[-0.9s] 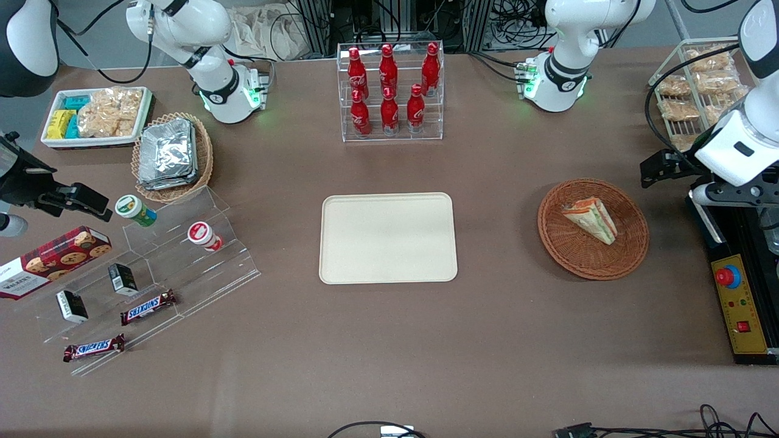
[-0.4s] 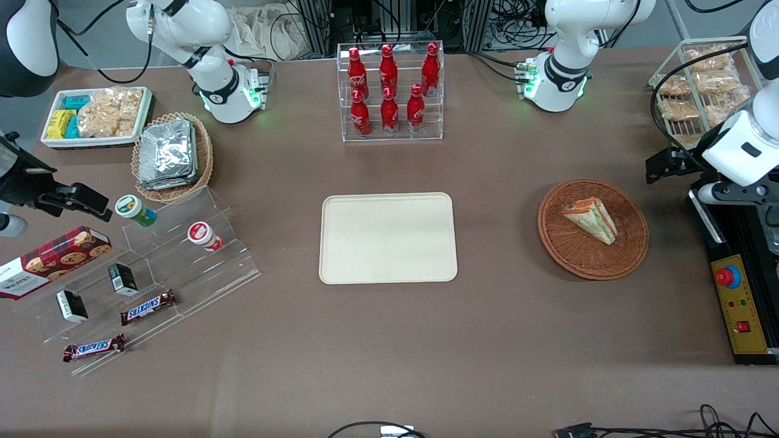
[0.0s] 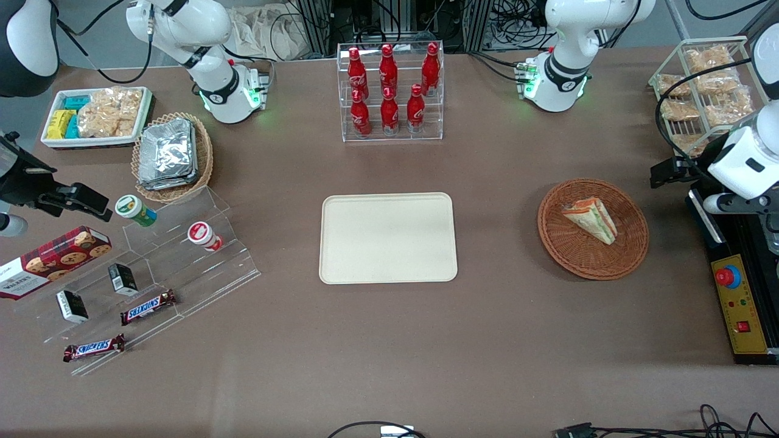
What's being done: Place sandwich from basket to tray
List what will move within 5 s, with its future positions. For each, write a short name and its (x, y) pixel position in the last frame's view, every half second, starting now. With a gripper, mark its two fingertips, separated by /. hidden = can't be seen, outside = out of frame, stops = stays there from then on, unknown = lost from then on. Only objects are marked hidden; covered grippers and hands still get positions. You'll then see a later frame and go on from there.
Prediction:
triangular sandwich: (592, 219) (592, 219) (592, 219) (592, 219) (592, 219) (592, 219) (592, 220) (594, 221) (598, 224) (569, 229) (526, 230)
gripper: (654, 184)/(702, 183) (652, 185)/(700, 184) (649, 196)/(694, 190) (618, 206)/(651, 192) (599, 212)/(625, 195) (588, 217)/(612, 199) (583, 219)/(602, 204) (588, 217)/(597, 210) (594, 215)/(600, 212) (569, 219)/(576, 217) (521, 213)/(529, 213)

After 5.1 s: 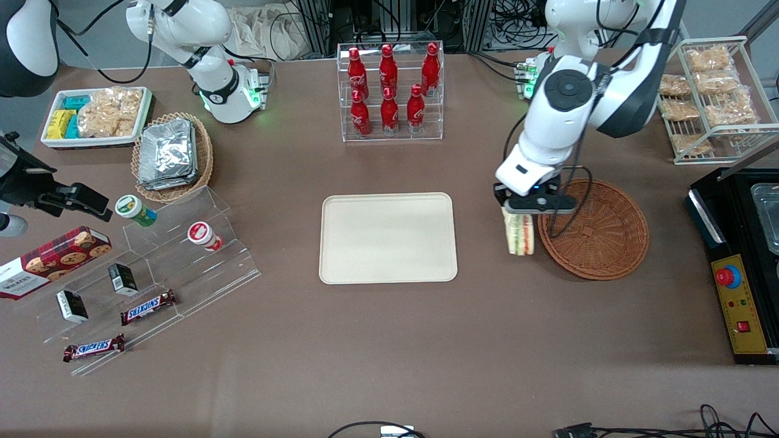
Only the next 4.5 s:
triangular sandwich: (519, 230) (470, 235) (435, 237) (429, 234) stops
gripper: (514, 212)/(522, 212) (466, 217)/(474, 218) (432, 225)/(439, 226) (423, 224)/(429, 225) (421, 223)/(431, 224) (410, 225)/(441, 227) (442, 249)/(478, 242) (509, 277)/(545, 262) (554, 262)/(595, 248) (611, 228)/(658, 221)

